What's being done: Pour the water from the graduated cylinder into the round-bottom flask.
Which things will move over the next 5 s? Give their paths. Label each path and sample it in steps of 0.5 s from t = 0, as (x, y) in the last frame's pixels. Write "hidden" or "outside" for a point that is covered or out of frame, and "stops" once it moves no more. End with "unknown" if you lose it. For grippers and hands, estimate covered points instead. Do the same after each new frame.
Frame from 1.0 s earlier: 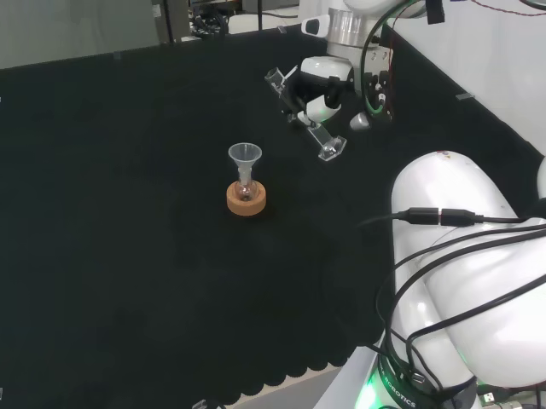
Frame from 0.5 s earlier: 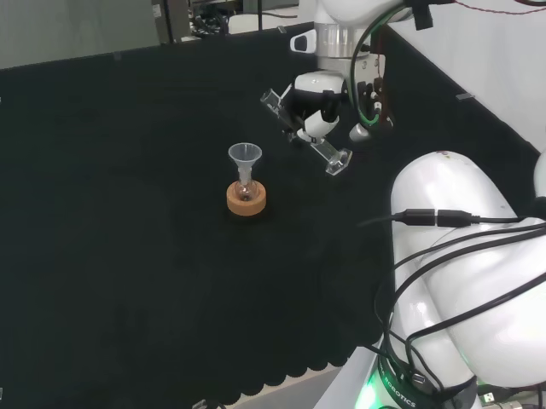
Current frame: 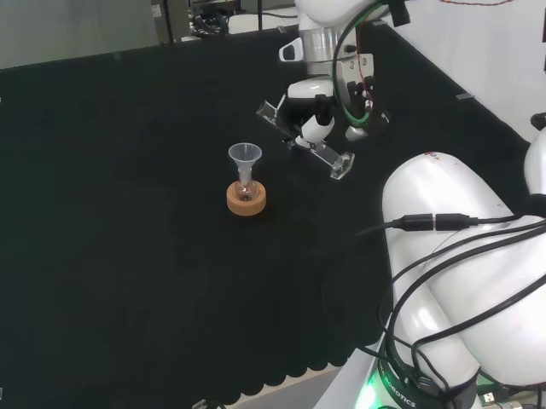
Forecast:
clear graduated cylinder: (304, 138) (304, 141) (305, 144) (307, 147) (307, 149) (306, 151) (307, 153) (307, 154) (311, 153) (309, 152) (299, 151)
robot's hand: (291, 148) (292, 150) (294, 154) (297, 158) (301, 161) (298, 163) (298, 165) (300, 166) (304, 165) (302, 164) (293, 163)

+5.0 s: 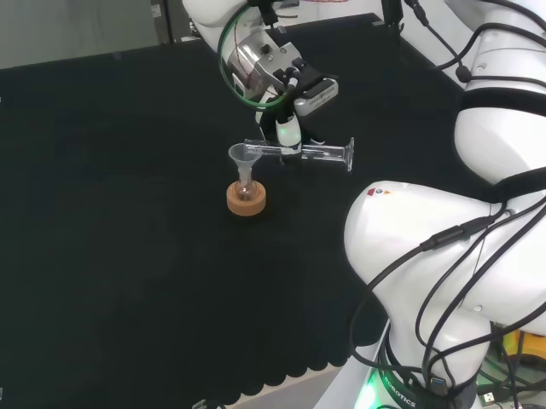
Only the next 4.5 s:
clear graduated cylinder: (299, 151) (302, 149) (301, 147) (301, 146) (300, 145) (300, 145) (298, 144) (297, 142) (299, 137) (303, 135)
robot's hand: (293, 163) (295, 162) (295, 160) (293, 158) (295, 158) (295, 158) (291, 158) (290, 155) (290, 150) (294, 145)

